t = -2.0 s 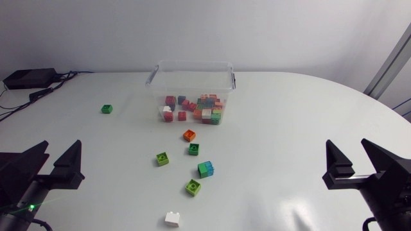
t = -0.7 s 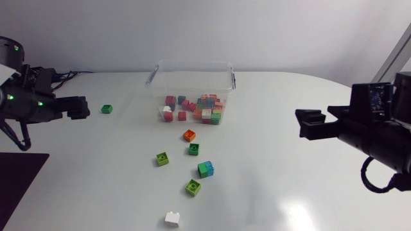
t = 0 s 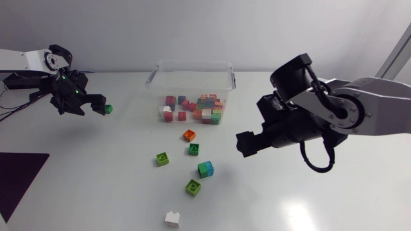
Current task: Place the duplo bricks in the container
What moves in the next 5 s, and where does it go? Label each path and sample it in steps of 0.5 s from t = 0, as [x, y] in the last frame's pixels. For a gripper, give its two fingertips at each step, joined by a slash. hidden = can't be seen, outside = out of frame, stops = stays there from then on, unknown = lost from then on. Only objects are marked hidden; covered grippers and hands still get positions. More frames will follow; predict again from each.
green duplo brick: [107, 109] [107, 109] [107, 109] [106, 109] [108, 102] [112, 84] [128, 69] hidden [166, 78] [186, 111] [186, 111]
green and blue duplo stack: [205, 169] [205, 169] [205, 169] [205, 169] [205, 170] [205, 170] [205, 170] [208, 159] [216, 132] [216, 96] [212, 72]
robot's left gripper: [86, 116]/[107, 116] [97, 107]/[115, 107] [102, 109]/[116, 109] [105, 111]/[114, 111] [106, 111]/[113, 111] [102, 93]/[110, 93] [123, 74]/[131, 75] [141, 61]/[150, 62] [160, 64]/[171, 65] [140, 62]/[164, 70] [146, 113]/[162, 135]
robot's right gripper: [236, 152]/[262, 144] [222, 165]/[246, 154] [214, 172]/[238, 160] [213, 176]/[237, 163] [206, 177]/[230, 163] [195, 183]/[218, 169] [197, 179]/[213, 169] [201, 171]/[213, 165] [212, 138]/[224, 133] [210, 97]/[223, 93] [206, 73]/[219, 71]

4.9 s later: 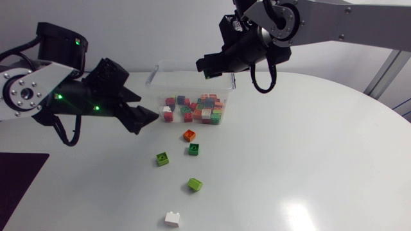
green and blue duplo stack: [212, 72] hidden [211, 102] hidden hidden [218, 111] stops
lime duplo brick: [162, 158] [162, 158] [162, 158] [162, 158] [161, 156] [156, 141] [136, 105] [128, 78] [148, 70] [169, 77] [173, 96]
robot's left gripper: [142, 102]/[160, 121] [153, 134]/[163, 158] [153, 149]/[160, 172] [158, 149]/[164, 169] [163, 157]/[166, 167] [157, 140]/[161, 149] [136, 104]/[141, 111] [127, 78]/[134, 83] [147, 71]/[154, 75] [167, 70]/[175, 73] [161, 70]/[180, 79]
robot's right gripper: [207, 76]/[220, 74] [208, 65]/[221, 64] [203, 65]/[219, 63] [194, 81]/[221, 72] [197, 170]/[217, 148] [198, 196]/[214, 169] [196, 203]/[209, 175] [195, 195]/[204, 174] [199, 177]/[203, 170] [211, 143]/[216, 137] [218, 96]/[225, 92]

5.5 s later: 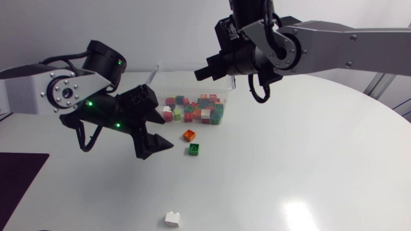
white duplo brick: [172, 219] [172, 219] [172, 219] [169, 225] [160, 226] [165, 212] [165, 203] [164, 194] [161, 148] [155, 95] [154, 81]
robot's left gripper: [165, 123]/[173, 149] [167, 174]/[164, 207] [174, 206]/outside [176, 219]/outside [166, 227]/outside [157, 211]/[153, 228] [165, 201]/outside [167, 207]/[164, 220] [163, 149]/[165, 159] [155, 95]/[161, 102] [154, 84]/[161, 90]
robot's right gripper: [212, 70]/[219, 67] [208, 63]/[214, 62] [204, 60]/[210, 59] [198, 67]/[218, 63] [212, 103]/[236, 95] [201, 136]/[220, 121] [202, 143]/[220, 126] [201, 155]/[215, 136] [199, 156]/[206, 136] [195, 159]/[200, 141] [192, 158]/[195, 146]

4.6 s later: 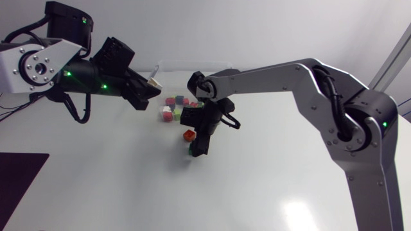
white duplo brick: [154, 85] [153, 80] [161, 68] hidden [179, 105] stops
green duplo brick: [194, 149] hidden hidden hidden hidden hidden hidden hidden hidden hidden [179, 108]
orange duplo brick: [189, 135] [189, 135] [189, 135] [189, 135] [189, 135] [189, 135] [189, 135] [189, 135] [189, 135] [189, 131] [186, 121]
robot's left gripper: [154, 89]/[161, 95] [154, 84]/[160, 89] [161, 72]/[168, 75] [170, 77]/[182, 81] [157, 73]/[179, 82] [160, 116]/[180, 129] [171, 135]/[189, 149] [177, 129]/[194, 140] [183, 133]/[194, 140] [188, 137]/[195, 142] [183, 125]/[190, 130]
robot's right gripper: [194, 160]/[199, 142] [192, 159]/[194, 149] [197, 149]/[199, 143] [203, 119]/[207, 113] [205, 74]/[211, 70] [199, 65]/[205, 62] [198, 69]/[208, 65] [200, 61]/[221, 53] [236, 66]/[261, 55] [291, 71]/[326, 62] [317, 94]/[358, 86]

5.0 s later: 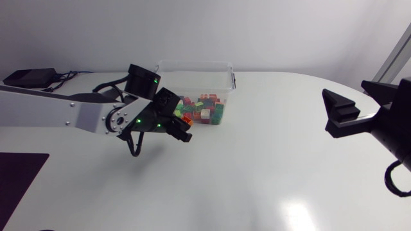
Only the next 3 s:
orange duplo brick: [186, 121] [179, 100] [176, 65] hidden hidden [186, 110] [186, 110]
robot's left gripper: [183, 125]/[190, 130] [175, 103]/[183, 108] [172, 70]/[181, 73] [179, 58]/[187, 60] [174, 69]/[193, 75] [109, 25]/[140, 34] [65, 64]/[102, 76]
robot's right gripper: [317, 94]/[358, 86] [335, 117]/[381, 110] [333, 139]/[377, 136] [327, 143]/[369, 139] [325, 143]/[366, 139] [324, 143]/[366, 139] [322, 143]/[363, 138]

